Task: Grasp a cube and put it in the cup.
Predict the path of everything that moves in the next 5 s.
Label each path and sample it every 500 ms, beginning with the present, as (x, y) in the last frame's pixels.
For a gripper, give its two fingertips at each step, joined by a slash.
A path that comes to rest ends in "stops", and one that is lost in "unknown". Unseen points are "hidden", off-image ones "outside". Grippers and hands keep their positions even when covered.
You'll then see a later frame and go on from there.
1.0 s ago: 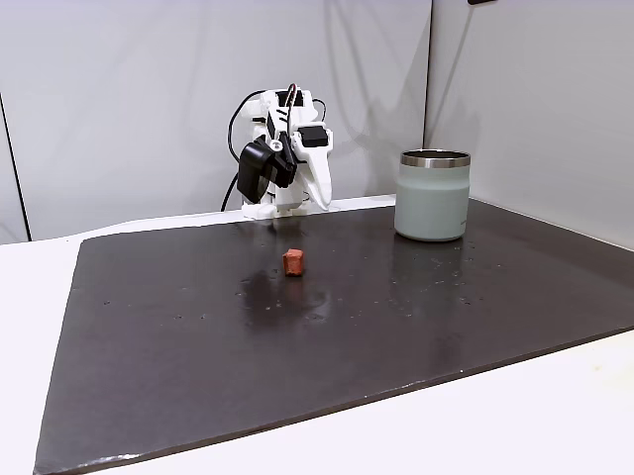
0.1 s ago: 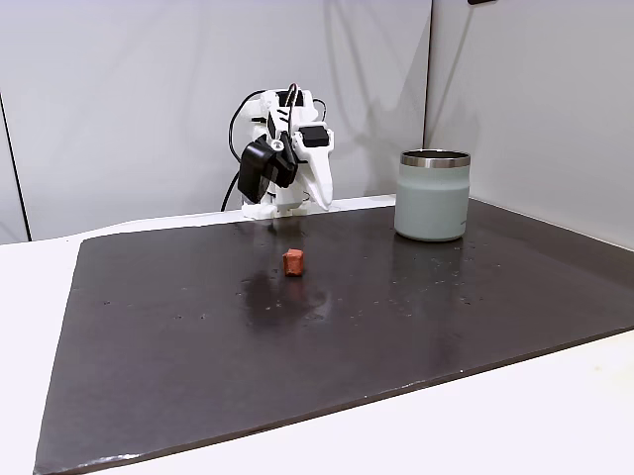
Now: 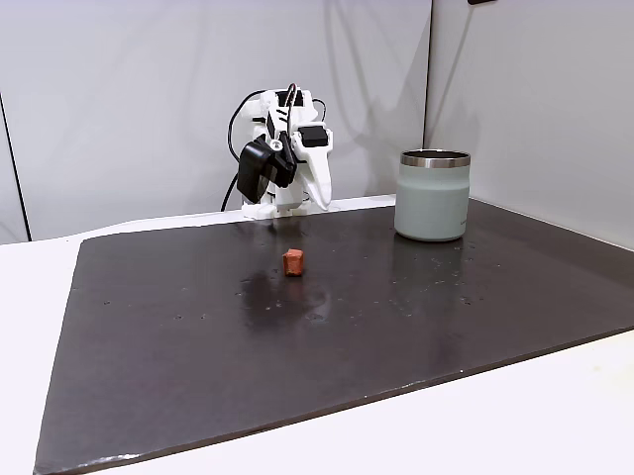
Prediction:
white robot gripper: (326, 208)/(323, 205) (318, 187)/(315, 185) (312, 159)/(309, 157) (310, 161)/(309, 159) (307, 168)/(309, 168) (305, 186)/(308, 185) (300, 197)/(306, 195) (291, 215)/(303, 209) (286, 243)/(298, 233) (283, 261)/(296, 248) (286, 270)/(297, 257)

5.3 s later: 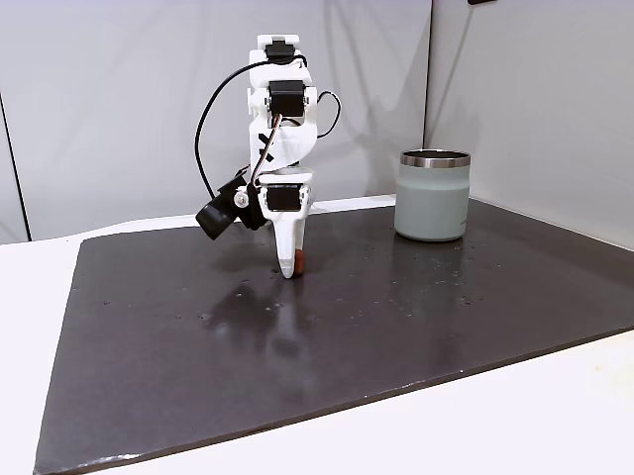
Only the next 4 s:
small red cube: (293, 262) (297, 259) (313, 210) (325, 143) (378, 94) (422, 96) (430, 116) (431, 128) hidden
white robot gripper: (288, 276)/(298, 262) (290, 273)/(298, 262) (306, 223)/(312, 214) (320, 151)/(323, 148) (380, 97)/(372, 104) (432, 99)/(414, 108) (443, 121)/(422, 126) (447, 132)/(423, 137) (460, 128)/(423, 138)

